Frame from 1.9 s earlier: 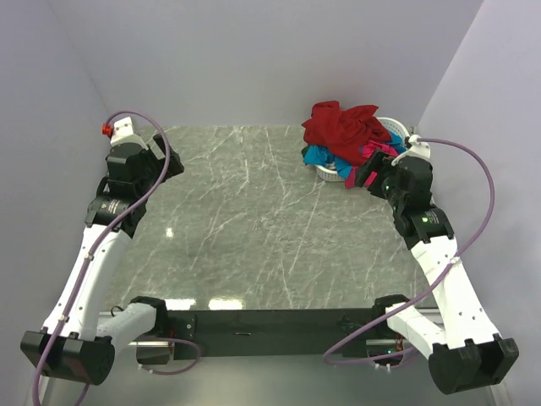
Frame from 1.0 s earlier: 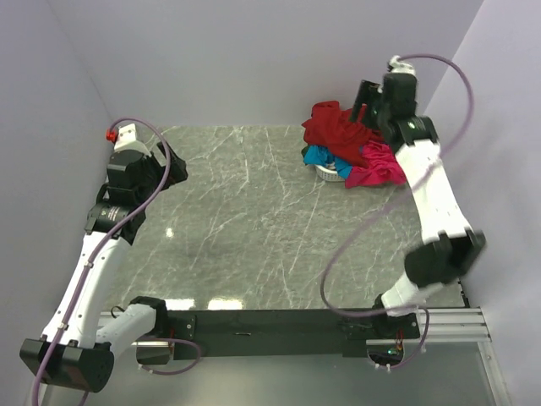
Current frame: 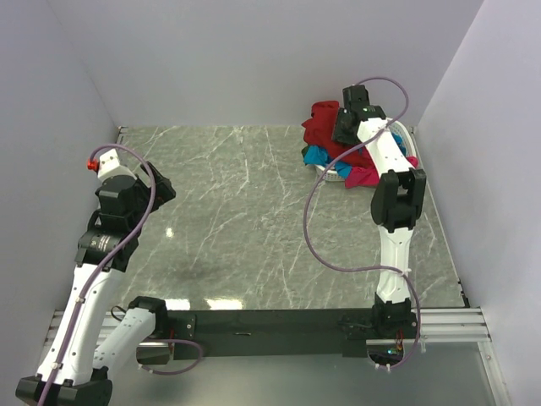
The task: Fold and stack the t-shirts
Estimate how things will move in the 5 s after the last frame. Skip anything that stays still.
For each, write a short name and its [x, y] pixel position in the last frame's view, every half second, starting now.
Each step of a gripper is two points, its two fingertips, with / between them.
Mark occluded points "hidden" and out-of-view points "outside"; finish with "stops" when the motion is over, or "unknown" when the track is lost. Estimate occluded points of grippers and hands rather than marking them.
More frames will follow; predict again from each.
dark red t-shirt: [344, 130] [346, 120] [348, 109] [333, 128] [289, 193] [286, 241] [287, 249] stops
robot's left gripper: [140, 196]/[168, 181] [138, 198]/[166, 183] [140, 199]/[168, 185] [142, 198]/[170, 184] [150, 195]/[178, 182] [158, 200]/[184, 187] [157, 209]/[180, 193] [200, 224]/[220, 213] [219, 224]/[236, 214] [229, 228]/[242, 220] [238, 222]/[238, 222]
robot's right gripper: [337, 142]/[345, 143] [345, 132]/[345, 132] [370, 50]/[370, 50] [311, 57]/[311, 57] [332, 103]/[332, 103] [294, 184]/[312, 182] [231, 229]/[242, 222] [260, 240]/[273, 234] [281, 231]/[296, 229] [303, 222]/[317, 223] [318, 212]/[333, 215]

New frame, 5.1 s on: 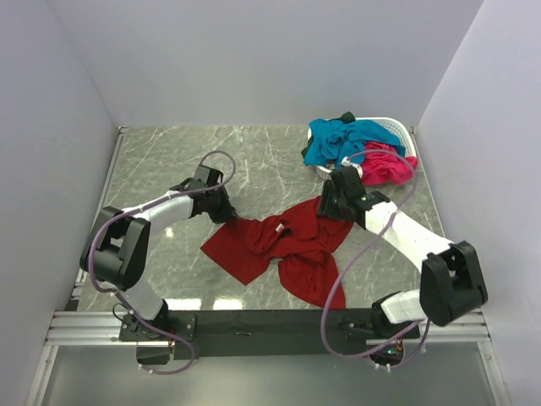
dark red t-shirt: [287, 246] [270, 226] [257, 217] [257, 217] [257, 217] [257, 217] [256, 216] [255, 215] stops
robot's left gripper: [238, 218]/[238, 218] [206, 177]/[206, 177] [196, 160]/[215, 149] [264, 182]/[280, 181] [280, 201]/[293, 201] [273, 213]/[288, 213] [286, 212]/[286, 212] [271, 189]/[271, 189] [268, 183]/[268, 183] [257, 175]/[257, 175] [256, 177]/[256, 177]
robot's right gripper: [320, 209]/[335, 212] [321, 205]/[335, 208] [321, 203]/[335, 207] [321, 207]/[334, 211] [325, 210]/[339, 215] [327, 216]/[341, 221] [318, 222]/[331, 225] [288, 252]/[301, 249] [287, 259]/[300, 254] [294, 260]/[307, 254] [295, 263]/[304, 259]

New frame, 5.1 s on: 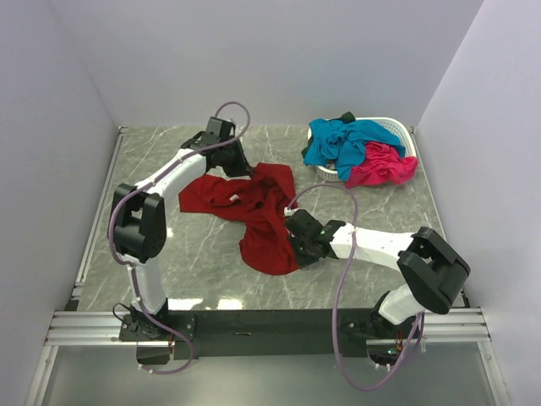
dark red t-shirt: [253, 213] [252, 176] [246, 178] [236, 216] [242, 223] [243, 224] [243, 224] [243, 224] [250, 210] [260, 196] [254, 214]
robot's left gripper: [253, 173]/[253, 173] [183, 121]/[183, 121] [140, 102]/[140, 102] [149, 168]/[149, 168] [151, 177]/[151, 177] [155, 187]/[155, 187] [155, 190]/[155, 190] [155, 190]/[155, 190] [155, 185]/[155, 185] [157, 170]/[157, 170] [163, 187]/[163, 187]
robot's right gripper: [299, 262]/[299, 262] [344, 170]/[344, 170] [369, 160]/[369, 160] [314, 245]/[331, 243] [275, 201]/[287, 200] [253, 188]/[264, 186] [254, 187]/[264, 185] [257, 193]/[262, 192] [273, 173]/[273, 173] [301, 174]/[301, 174] [302, 225]/[309, 225]

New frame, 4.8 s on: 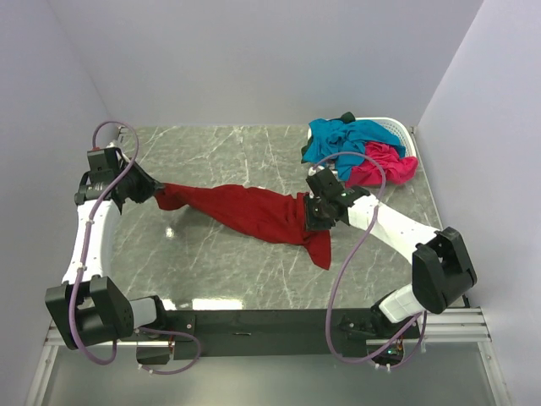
dark red t-shirt: [254, 214] [254, 214] [254, 214] [255, 214] [257, 213] [259, 222] [262, 226] [262, 226] [262, 226] [261, 225] [248, 202]
robot's left gripper: [163, 186]/[163, 186] [164, 190]/[164, 190] [164, 191]/[164, 191] [164, 191]/[164, 191] [168, 191]/[168, 191] [162, 205]/[168, 200] [168, 217]/[179, 209] [172, 214]/[184, 205] [178, 213]/[190, 206] [190, 212]/[190, 212] [182, 172]/[182, 172]
robot's right gripper: [305, 228]/[310, 228] [294, 226]/[303, 226] [289, 227]/[299, 227] [298, 230]/[298, 230] [314, 212]/[314, 212] [329, 243]/[329, 243] [327, 246]/[327, 246] [321, 244]/[321, 244] [319, 242]/[319, 242] [320, 241]/[320, 241] [324, 187]/[324, 187]

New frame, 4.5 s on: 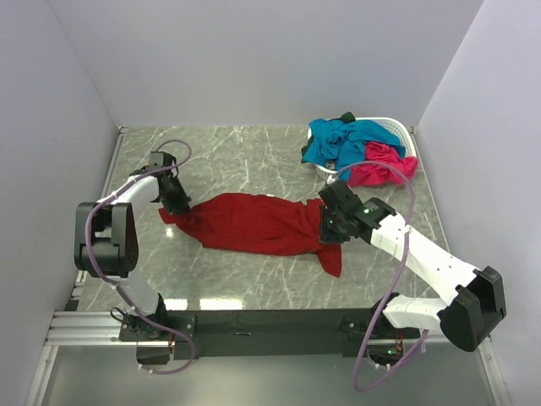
dark red t-shirt: [261, 225] [247, 201] [232, 177] [221, 176] [245, 206] [235, 140] [241, 132] [241, 194] [238, 223] [232, 235] [232, 235]
robot's left gripper: [190, 212]/[190, 212] [179, 162]/[179, 162] [116, 93]/[116, 93] [41, 77]/[41, 77] [134, 76]/[134, 76] [127, 30]/[127, 30] [96, 39]/[96, 39] [39, 60]/[39, 60] [167, 86]/[167, 86] [171, 114]/[193, 102] [179, 174]/[200, 161]
robot's right gripper: [320, 240]/[320, 240] [326, 176]/[326, 176] [355, 131]/[355, 131] [424, 136]/[424, 136] [349, 116]/[349, 116] [332, 69]/[332, 69] [388, 94]/[388, 94] [435, 137]/[435, 137] [340, 128]/[340, 128] [302, 126]/[316, 126] [286, 178]/[298, 176]

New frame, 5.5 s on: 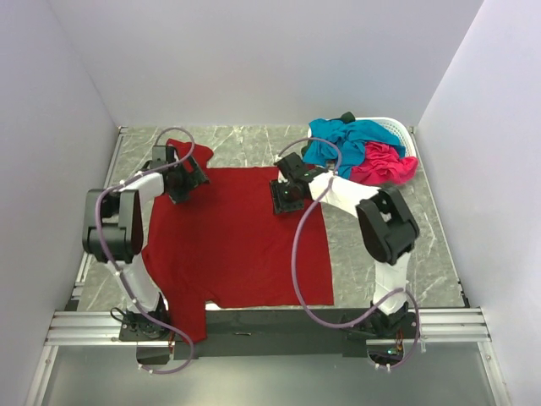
dark red t-shirt: [232, 235] [232, 226] [234, 213] [234, 210] [234, 210] [234, 210] [234, 210] [233, 210] [229, 212] stops
robot's left gripper: [191, 197]/[210, 183] [199, 179]/[216, 164] [204, 157]/[218, 142] [135, 172]/[151, 152] [134, 205]/[147, 193] [140, 220]/[152, 209] [147, 215]/[147, 215] [133, 209]/[133, 209] [122, 230]/[122, 230] [125, 216]/[138, 201] [194, 209]/[210, 198]
robot's right gripper: [275, 213]/[286, 211] [275, 198]/[284, 198] [277, 179]/[286, 179] [280, 179]/[289, 179] [280, 197]/[290, 197] [286, 199]/[296, 199] [290, 199]/[300, 200] [293, 203]/[303, 203] [293, 207]/[303, 207] [294, 212]/[304, 213] [295, 223]/[304, 223]

